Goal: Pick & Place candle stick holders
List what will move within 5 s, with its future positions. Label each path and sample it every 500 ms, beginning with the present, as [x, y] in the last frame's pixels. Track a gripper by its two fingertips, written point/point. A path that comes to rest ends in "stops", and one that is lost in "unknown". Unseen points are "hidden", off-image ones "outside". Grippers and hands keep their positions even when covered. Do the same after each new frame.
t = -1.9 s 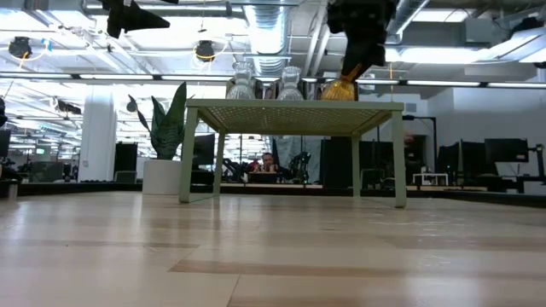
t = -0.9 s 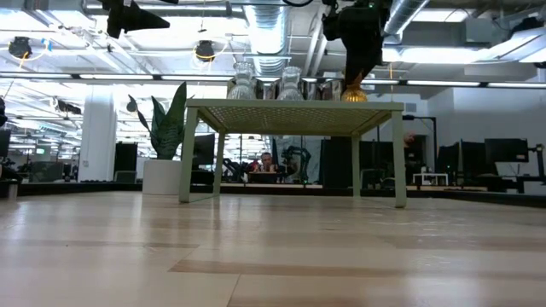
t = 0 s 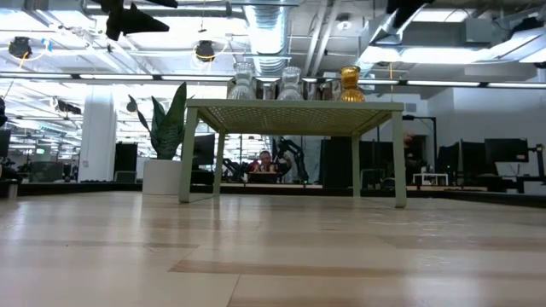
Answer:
right gripper: [393, 30]/[404, 20] [519, 73]/[544, 60] [528, 103]/[544, 92] [538, 134]/[544, 124] [544, 160]/[544, 152] [544, 172]/[544, 164] [544, 186]/[544, 178] [544, 189]/[544, 181] [544, 189]/[544, 181] [544, 188]/[544, 181] [544, 172]/[522, 167]

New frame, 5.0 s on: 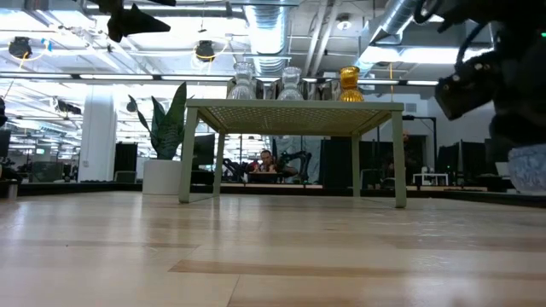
blue patterned candle jar: [537, 168] [460, 64] [383, 61] [380, 67] [371, 87] [365, 91] [361, 92] stops
right gripper: [544, 172]/[522, 167] [473, 68]/[452, 65] [371, 65]/[391, 80] [364, 72]/[387, 86] [356, 97]/[384, 102] [352, 102]/[382, 103] [349, 89]/[381, 96] [376, 71]/[401, 75] [410, 51]/[427, 51] [444, 32]/[452, 27] [446, 25]/[454, 19]

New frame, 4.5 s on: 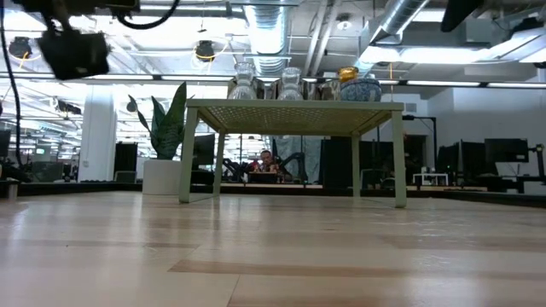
left gripper: outside outside outside outside outside [17, 148]/[0, 152] [3, 163]/[0, 161] [3, 160]/[0, 160] [1, 163]/[0, 156] [15, 151]/[8, 138] outside
right gripper: [444, 32]/[452, 27] [446, 25]/[454, 19] [447, 18]/[456, 12] [447, 16]/[456, 9] [446, 17]/[455, 9] stops

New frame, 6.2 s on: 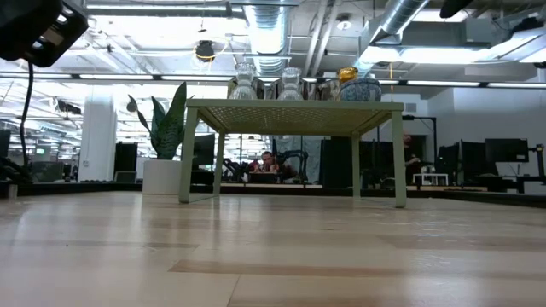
orange patterned candle jar: hidden hidden hidden hidden hidden hidden hidden [143, 36] [230, 35] [267, 41] [284, 59]
left gripper: outside outside outside outside [0, 132]/[0, 136] [0, 171]/[0, 167] [71, 140]/[59, 117] [160, 89]/[132, 45] [239, 62]/[251, 31] [264, 60]/[291, 38] [277, 76]/[310, 60]
right gripper: [441, 18]/[451, 10] [439, 18]/[449, 10] [434, 18]/[445, 11] [431, 21]/[442, 13] stops

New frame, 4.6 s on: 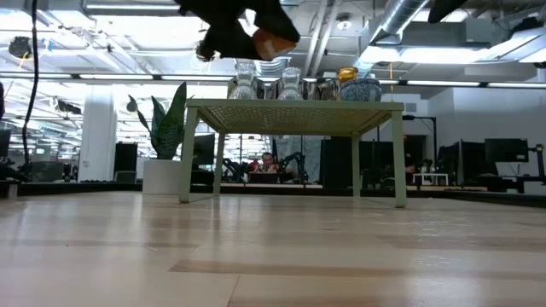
orange patterned candle jar: [274, 42] [285, 63] [290, 76] [292, 83] [293, 87] [293, 88] [294, 90] [295, 91] [297, 91] [300, 89] [303, 88]
left gripper: [270, 60]/[299, 39] [278, 80]/[311, 64] [282, 91]/[315, 77] [284, 98]/[317, 86] [284, 101]/[317, 90] [284, 102]/[317, 92] [284, 104]/[317, 94] [284, 105]/[317, 97] [285, 103]/[319, 96] [285, 98]/[319, 91] outside
right gripper: [429, 23]/[440, 15] [429, 23]/[440, 15] [430, 22]/[441, 14] [432, 21]/[442, 13] [433, 20]/[443, 13] [433, 20]/[443, 13] [433, 20]/[443, 13] [434, 20]/[444, 12] [437, 19]/[447, 11] stops

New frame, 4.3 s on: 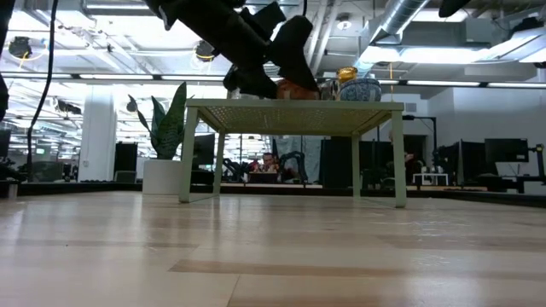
dark gray patterned candle jar: hidden hidden hidden hidden hidden hidden hidden hidden [133, 54] [185, 70] [217, 76]
left gripper: [285, 98]/[319, 91] outside outside outside outside outside outside outside [134, 75]/[146, 46] [182, 84]/[205, 69] [211, 86]/[238, 77]
right gripper: [440, 17]/[450, 9] [437, 16]/[448, 8] [434, 14]/[445, 7] [431, 13]/[442, 6] [431, 13]/[442, 6] [431, 13]/[442, 7] [431, 14]/[442, 7] [431, 14]/[442, 7] [430, 14]/[441, 8] [409, 23]/[419, 16] [402, 25]/[412, 19]

